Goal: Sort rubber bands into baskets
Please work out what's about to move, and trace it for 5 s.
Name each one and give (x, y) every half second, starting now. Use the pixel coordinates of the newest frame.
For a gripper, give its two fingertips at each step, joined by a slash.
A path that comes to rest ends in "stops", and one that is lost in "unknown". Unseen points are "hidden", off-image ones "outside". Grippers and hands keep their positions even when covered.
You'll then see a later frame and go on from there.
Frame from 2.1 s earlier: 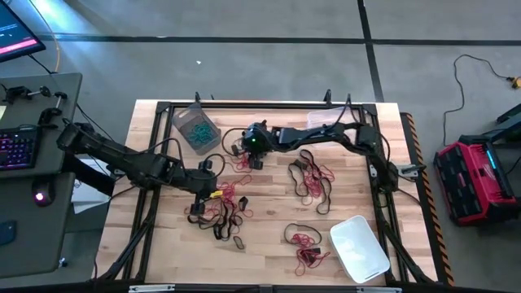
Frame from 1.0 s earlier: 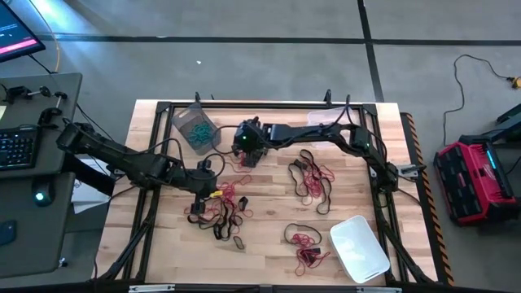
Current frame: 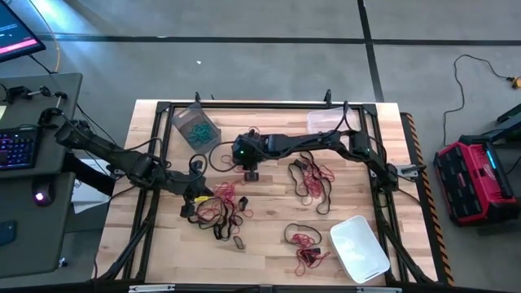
robot's right gripper: (242, 163)/(241, 157) (243, 169)/(241, 162) (240, 167)/(239, 165) (240, 166)/(240, 166) (238, 166)/(238, 165) (240, 164)/(239, 159) (242, 167)/(239, 161) (240, 166)/(238, 161) (240, 170)/(239, 166) (239, 167)/(239, 167) (232, 165)/(232, 165)

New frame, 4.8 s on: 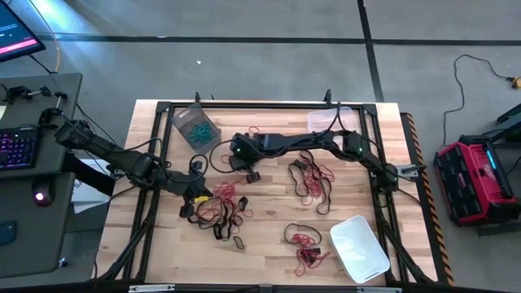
green rubber band: hidden hidden hidden hidden (212, 135) (207, 129) (202, 124) (197, 125) (200, 125) hidden hidden
robot's left gripper: (213, 195)/(213, 195) (214, 179)/(214, 179) (215, 171)/(216, 179) (214, 172)/(215, 179) (208, 169)/(210, 177) (202, 170)/(203, 178) stops
robot's right gripper: (236, 166)/(236, 166) (230, 168)/(230, 168) (229, 172)/(229, 172) (222, 171)/(222, 171) (207, 151)/(207, 151) (200, 126)/(200, 126) (201, 120)/(201, 120) (195, 120)/(195, 120) (200, 122)/(200, 122) (206, 125)/(207, 125) (207, 131)/(209, 125)

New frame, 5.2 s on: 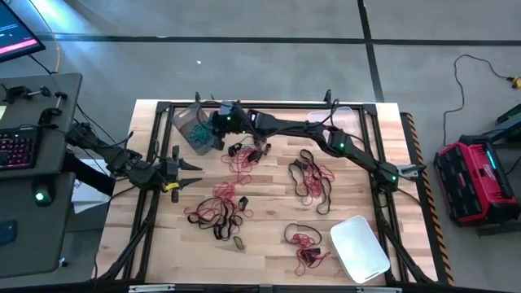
robot's left gripper: (202, 170)/(202, 178) (202, 170)/(202, 178) (202, 170)/(202, 178) (202, 169)/(202, 177) (202, 160)/(203, 161) stops
robot's right gripper: (207, 126)/(208, 124) (218, 113)/(218, 113) (221, 118)/(221, 118) (220, 118)/(220, 118) (218, 128)/(218, 128) (239, 138)/(239, 138) (246, 144)/(247, 141) (247, 147)/(249, 141) (248, 146)/(249, 141) (244, 148)/(244, 148) (245, 148)/(247, 143)

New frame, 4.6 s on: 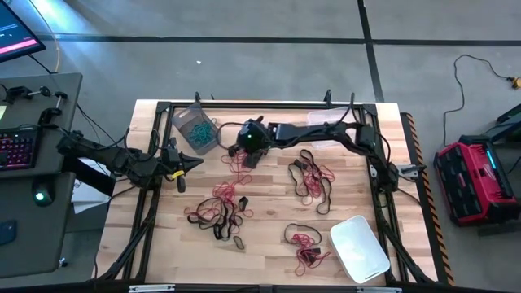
robot's right gripper: (242, 146)/(242, 146) (244, 147)/(247, 140) (245, 144)/(246, 144) (244, 145)/(245, 140) (245, 147)/(246, 142) (240, 145)/(240, 145) (243, 146)/(245, 140) (239, 143)/(239, 143) (242, 147)/(243, 141) (240, 144)/(240, 144) (231, 140)/(231, 140)

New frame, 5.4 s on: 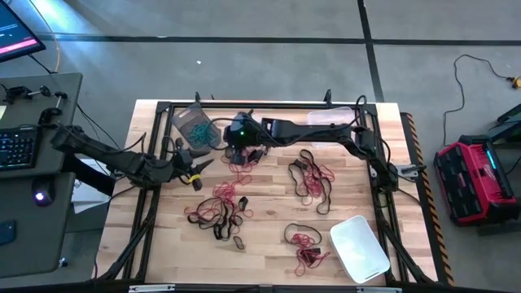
robot's left gripper: (210, 152)/(213, 159) (216, 150)/(220, 157) (218, 151)/(219, 153) (213, 138)/(213, 138) (200, 118)/(200, 118) (199, 121)/(199, 121) (208, 128)/(208, 128) (206, 127)/(206, 127) (201, 121)/(202, 121) (209, 113)/(212, 115) (214, 120)/(214, 120)
robot's right gripper: (226, 140)/(226, 140) (220, 147)/(220, 147) (220, 151)/(220, 151) (233, 152)/(234, 146) (236, 151)/(236, 151) (244, 152)/(244, 152) (263, 148)/(263, 148) stops

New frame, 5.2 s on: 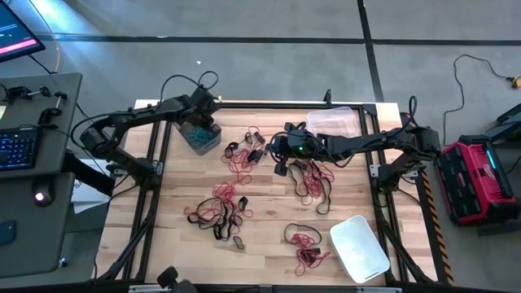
robot's left gripper: (211, 122)/(211, 122) (207, 126)/(207, 126) (202, 129)/(202, 129) (207, 130)/(207, 130) (195, 129)/(195, 129) (200, 126)/(200, 126) (203, 128)/(203, 128) (214, 128)/(214, 128) (216, 125)/(216, 125) (219, 124)/(219, 124) (236, 143)/(236, 143)

